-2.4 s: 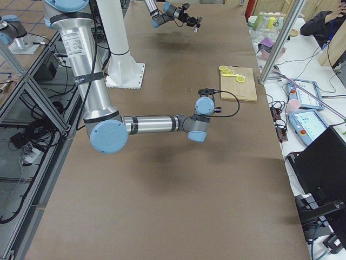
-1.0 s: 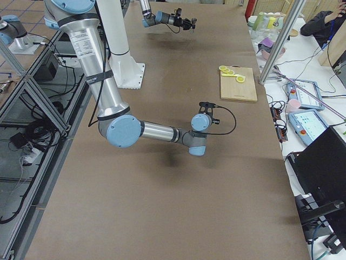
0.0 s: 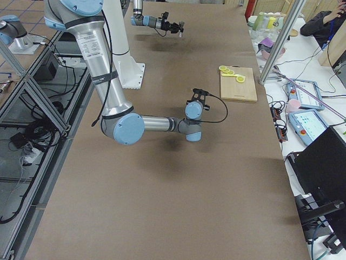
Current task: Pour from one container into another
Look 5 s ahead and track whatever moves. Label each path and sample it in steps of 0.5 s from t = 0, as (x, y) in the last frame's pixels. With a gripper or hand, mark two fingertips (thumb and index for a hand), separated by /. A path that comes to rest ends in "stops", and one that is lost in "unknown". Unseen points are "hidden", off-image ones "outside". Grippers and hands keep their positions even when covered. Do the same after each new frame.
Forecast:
robot's left gripper: (183, 31)/(183, 32) (182, 33)/(182, 34) (182, 34)/(182, 36) (182, 35)/(182, 36) (182, 34)/(182, 36) (180, 32)/(179, 37) (177, 29)/(175, 34) (176, 24)/(174, 29) (179, 20)/(177, 25) (183, 21)/(182, 25) (185, 24)/(184, 27)
robot's right gripper: (197, 103)/(204, 105) (191, 101)/(198, 103) (191, 102)/(197, 104) (191, 103)/(197, 104) (190, 103)/(197, 105) (189, 103)/(196, 105) (187, 103)/(197, 106) (186, 101)/(199, 105) (188, 97)/(201, 101) (205, 101)/(219, 106) (225, 113)/(239, 121)

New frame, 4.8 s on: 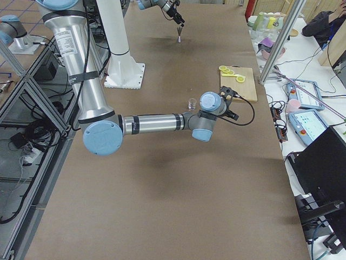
person's hand: (345, 7)/(345, 3) (345, 8)/(345, 3) (345, 8)/(345, 4) (345, 8)/(345, 4) (344, 9)/(345, 5) (344, 11)/(345, 7) (344, 12)/(345, 9) (344, 13)/(345, 9) (344, 13)/(345, 10) (341, 41)/(340, 41) (336, 67)/(335, 71)
robot's left gripper: (184, 23)/(183, 27) (186, 23)/(186, 26) (188, 24)/(189, 27) (189, 22)/(190, 25) (188, 14)/(188, 17) (187, 6)/(186, 10) outside/(187, 1) outside stops
robot's right gripper: (220, 109)/(234, 117) (230, 120)/(243, 129) (231, 135)/(240, 148) (226, 146)/(232, 160) (218, 157)/(221, 174) (212, 168)/(211, 187) (213, 161)/(211, 180) (211, 161)/(209, 179) (209, 163)/(206, 181) (207, 164)/(204, 183) (204, 165)/(201, 183)

